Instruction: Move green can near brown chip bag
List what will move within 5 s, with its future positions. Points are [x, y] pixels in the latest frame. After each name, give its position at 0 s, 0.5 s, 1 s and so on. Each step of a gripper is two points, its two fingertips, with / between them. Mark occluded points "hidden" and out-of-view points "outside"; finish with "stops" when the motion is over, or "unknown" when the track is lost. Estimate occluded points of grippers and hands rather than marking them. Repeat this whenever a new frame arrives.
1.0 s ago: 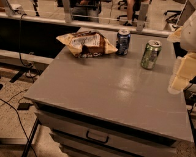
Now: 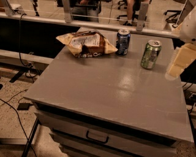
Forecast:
green can: [151, 55] [151, 55] [151, 55] [151, 55] [149, 55] [145, 54] [134, 51] [119, 55] [109, 61] [107, 60] [107, 55]
robot gripper: [169, 77]/[172, 32] [163, 68]/[171, 30] [158, 63]/[167, 33] [153, 63]/[160, 39] [149, 62]/[154, 44] [146, 59]/[150, 48] [136, 55]/[139, 46] [121, 59]/[125, 50] [112, 65]/[115, 55] [109, 64]/[112, 54] [109, 59]/[112, 50]

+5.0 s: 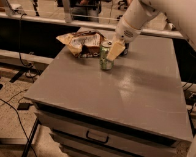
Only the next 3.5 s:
green can: [107, 55] [109, 50] [107, 49] [107, 52] [108, 54] stops
robot gripper: [109, 59]/[112, 50] [110, 54]/[113, 45] [109, 54]/[112, 45] [108, 56]/[112, 47] [109, 61]/[115, 45] [116, 63]/[123, 38] [141, 59]/[149, 27] [161, 56]/[169, 20]

